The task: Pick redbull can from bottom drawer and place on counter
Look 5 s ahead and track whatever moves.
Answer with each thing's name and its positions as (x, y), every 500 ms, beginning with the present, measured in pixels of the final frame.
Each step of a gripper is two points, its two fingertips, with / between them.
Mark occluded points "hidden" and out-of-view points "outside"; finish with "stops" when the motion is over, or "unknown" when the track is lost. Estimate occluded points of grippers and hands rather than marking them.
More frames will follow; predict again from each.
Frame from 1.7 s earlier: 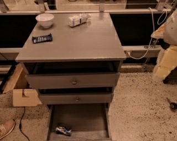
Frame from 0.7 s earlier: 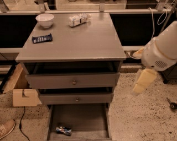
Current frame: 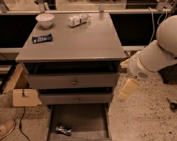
robot gripper: (119, 101)/(120, 64) (107, 115)/(111, 80) (92, 129)/(100, 97) (85, 130)/(93, 102) (78, 133)/(86, 106) (72, 135)/(79, 110) (67, 135)/(74, 112) (64, 135)/(71, 113) (64, 136)/(71, 114) stops

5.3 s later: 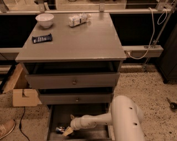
crumpled Red Bull can: (64, 131) (63, 130) (63, 130) (64, 129) (65, 127) (73, 123) (76, 121) (81, 119) (87, 116) (89, 111) (89, 108)
robot gripper: (64, 135)/(71, 115) (63, 134)/(68, 118) (62, 133)/(66, 122) (62, 132)/(65, 124) (63, 131)/(65, 123) (71, 128)/(73, 119) (74, 126)/(76, 117) (80, 124)/(82, 114) (86, 122)/(87, 111) (88, 116)/(90, 104) (88, 113)/(90, 100)

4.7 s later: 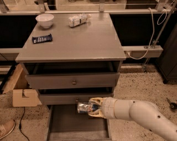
crumpled Red Bull can: (89, 108) (89, 107) (92, 99) (96, 83) (100, 63) (96, 51) (93, 38) (88, 36) (84, 37) (85, 36) (85, 35)
robot gripper: (88, 114)/(89, 101) (89, 113)/(90, 100) (91, 105)/(92, 92) (95, 90)/(96, 77) (98, 69)/(100, 56) (95, 57)/(97, 44) (92, 44)/(93, 32) (86, 42)/(89, 30) (82, 41)/(85, 31) (81, 42)/(86, 28) (80, 43)/(87, 26)

